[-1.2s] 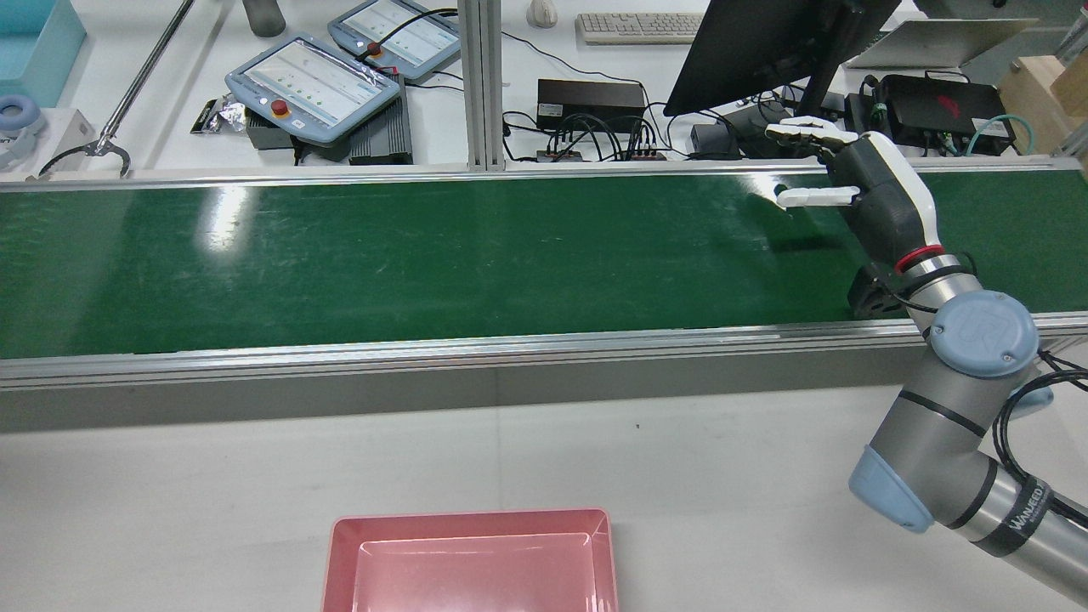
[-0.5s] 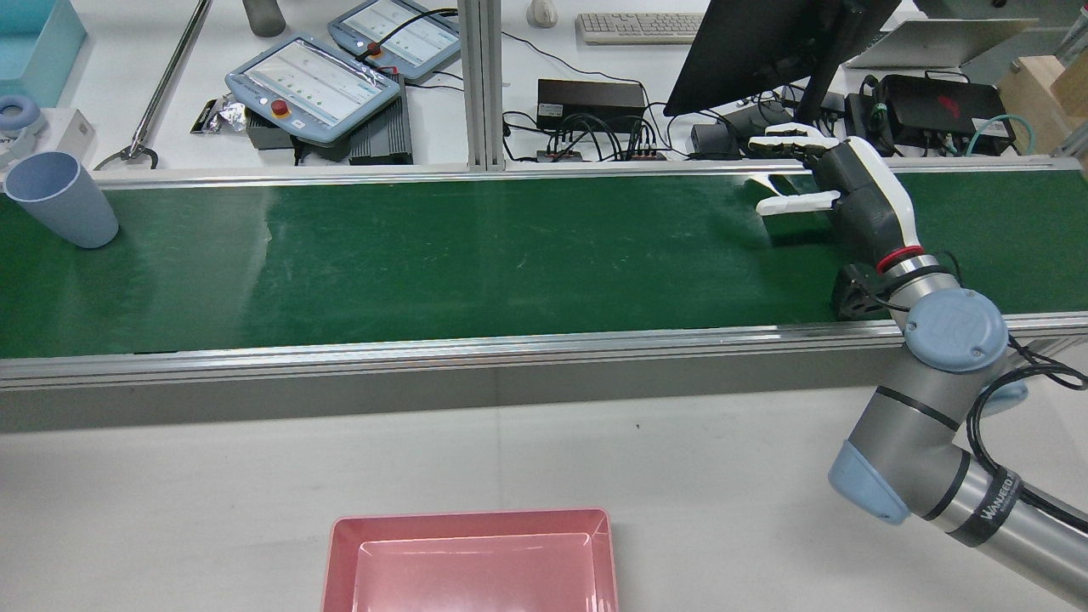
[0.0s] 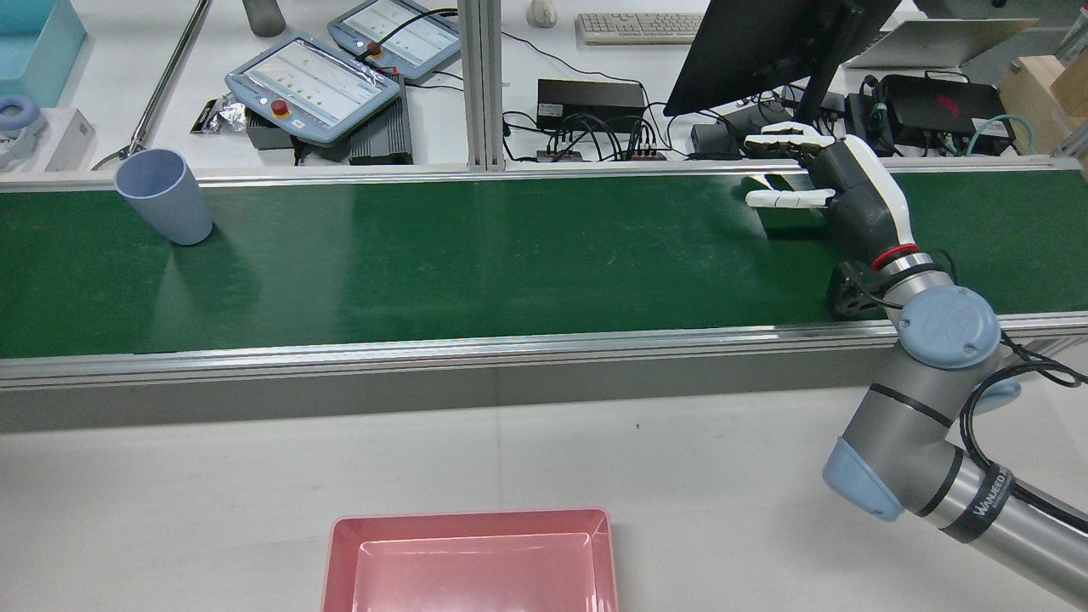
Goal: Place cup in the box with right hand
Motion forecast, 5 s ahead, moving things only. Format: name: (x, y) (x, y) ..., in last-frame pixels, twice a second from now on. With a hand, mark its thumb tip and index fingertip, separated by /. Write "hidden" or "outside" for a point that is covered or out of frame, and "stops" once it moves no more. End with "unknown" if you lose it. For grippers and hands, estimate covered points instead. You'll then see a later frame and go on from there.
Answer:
light blue plastic cup: (165, 195) (278, 192) (383, 189) (487, 186) (586, 184) (682, 181) (745, 182) (720, 198) (695, 215) (657, 260) (560, 431)
five-fingered robot hand: (748, 199)/(745, 139) (745, 195)/(745, 137) (746, 199)/(745, 137) (744, 204)/(741, 141) (736, 205)/(735, 144) (731, 206)/(730, 147) (719, 205)/(720, 147) (696, 225)/(693, 157) (672, 245)/(665, 168) (634, 298)/(623, 210) (532, 491)/(516, 384)

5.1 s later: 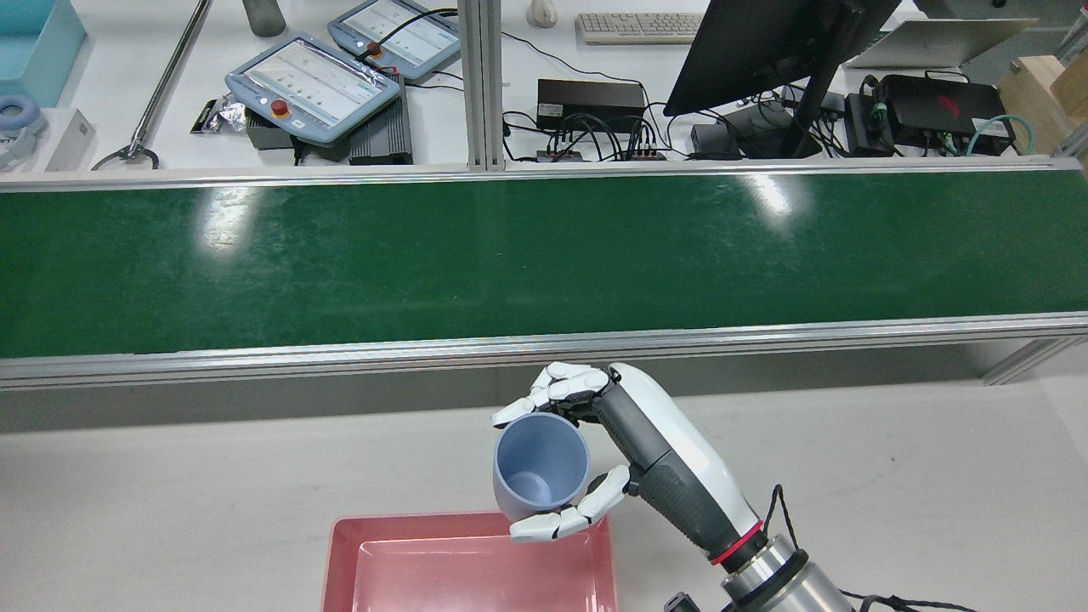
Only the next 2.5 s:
light blue plastic cup: (541, 466) (509, 549) (522, 590) hidden hidden hidden
five-fingered robot hand: (512, 530)/(495, 420) (492, 610)/(460, 503) (505, 610)/(452, 494) (516, 593)/(469, 450) (656, 443)/(616, 325) (828, 269)/(791, 192)

